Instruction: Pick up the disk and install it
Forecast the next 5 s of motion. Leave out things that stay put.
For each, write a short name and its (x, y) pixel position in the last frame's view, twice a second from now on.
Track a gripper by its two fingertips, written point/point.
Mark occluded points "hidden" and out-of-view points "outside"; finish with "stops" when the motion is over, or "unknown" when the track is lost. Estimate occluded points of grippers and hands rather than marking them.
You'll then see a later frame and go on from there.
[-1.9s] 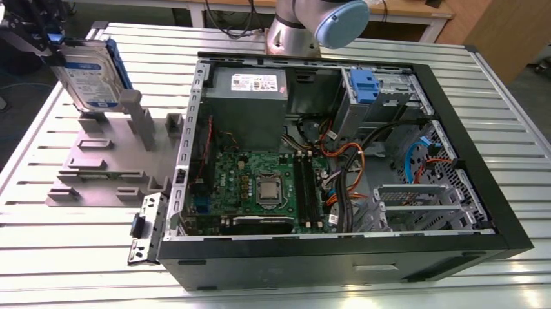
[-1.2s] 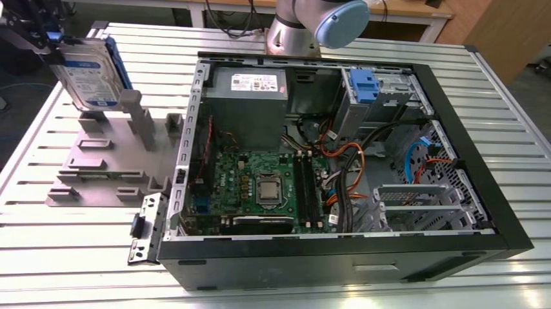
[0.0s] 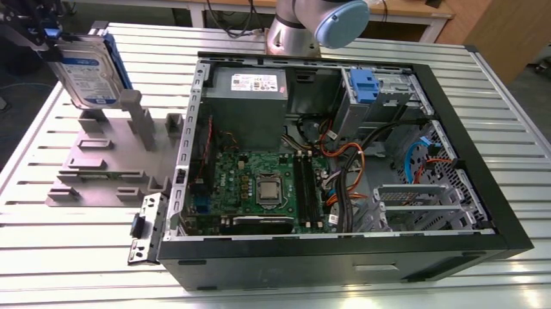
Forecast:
gripper: (63, 50)/(56, 61) (63, 49)/(56, 59) (62, 48)/(55, 58) (62, 47)/(55, 58) (61, 46)/(54, 57) (60, 45)/(53, 56) (60, 44)/(53, 55) (59, 43)/(52, 54) stops

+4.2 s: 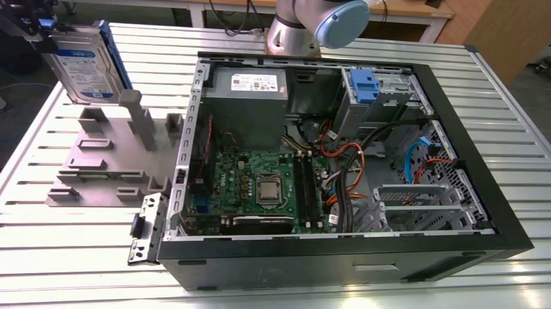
hard disk in blue caddy: (86, 64) (86, 64) (85, 63) (85, 62) (85, 61) (84, 61) (84, 60) (84, 59) (83, 58) stops
gripper: (58, 42)/(51, 52) (58, 41)/(51, 51) (57, 40)/(50, 50) (56, 38)/(49, 48) (56, 38)/(48, 48) (56, 37)/(48, 48) (55, 37)/(48, 47) (55, 36)/(47, 46) (54, 34)/(46, 45) (53, 32)/(45, 42) (51, 30)/(43, 40)

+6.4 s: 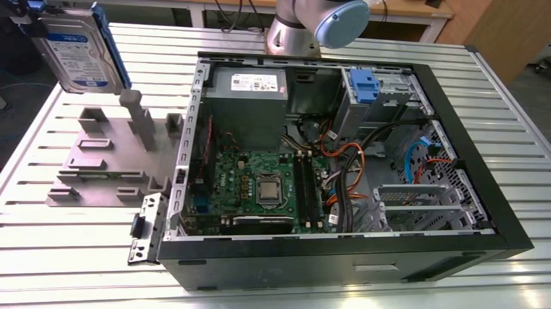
hard disk in blue caddy: (79, 51) (78, 49) (77, 48) (77, 47) (76, 45) (75, 44) (74, 42) (73, 41) stops
gripper: (49, 27)/(41, 37) (48, 25)/(40, 35) (47, 23)/(39, 33) (46, 21)/(38, 31) (45, 19)/(37, 29) (44, 17)/(36, 28) (43, 16)/(35, 26) (42, 13)/(33, 24) (40, 11)/(32, 21) (39, 9)/(30, 19) (38, 7)/(29, 17)

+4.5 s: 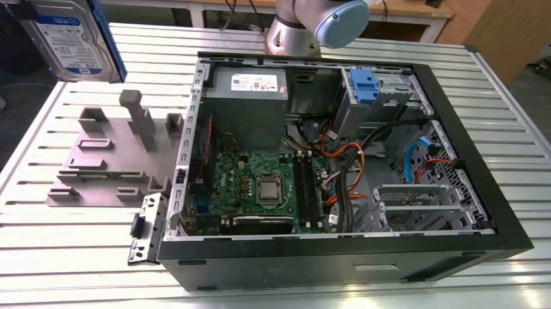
gripper: (39, 9)/(30, 19) (38, 7)/(29, 17) (38, 7)/(30, 17) (38, 6)/(30, 17) (37, 5)/(29, 15) (37, 4)/(28, 14) (35, 2)/(27, 12) outside/(25, 10) outside/(24, 8) outside/(22, 5) outside/(21, 3)

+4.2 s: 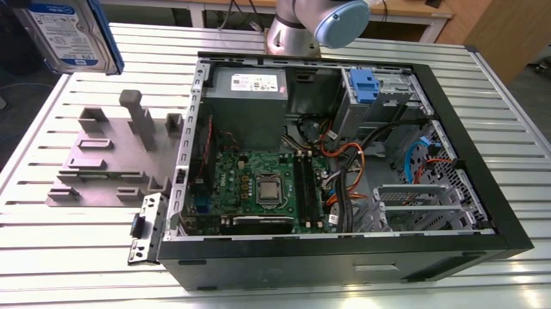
hard disk in blue caddy: (68, 32) (67, 31) (67, 30) (66, 29) (65, 28) (64, 27) (64, 26) (63, 24) (62, 23) stops
gripper: outside/(24, 7) outside/(22, 4) outside/(21, 2) outside outside outside outside outside outside outside outside

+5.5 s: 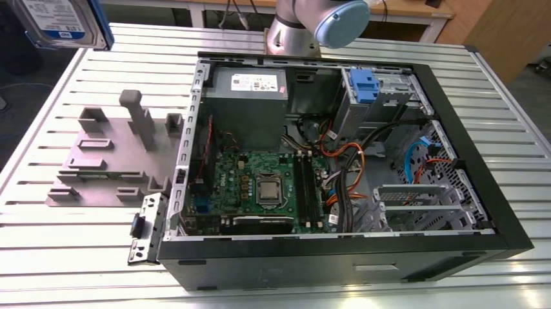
hard disk in blue caddy: (59, 18) (59, 16) (59, 14) (59, 14) (59, 13) (60, 13) (63, 13) (66, 13) (69, 13) (71, 13) (75, 13)

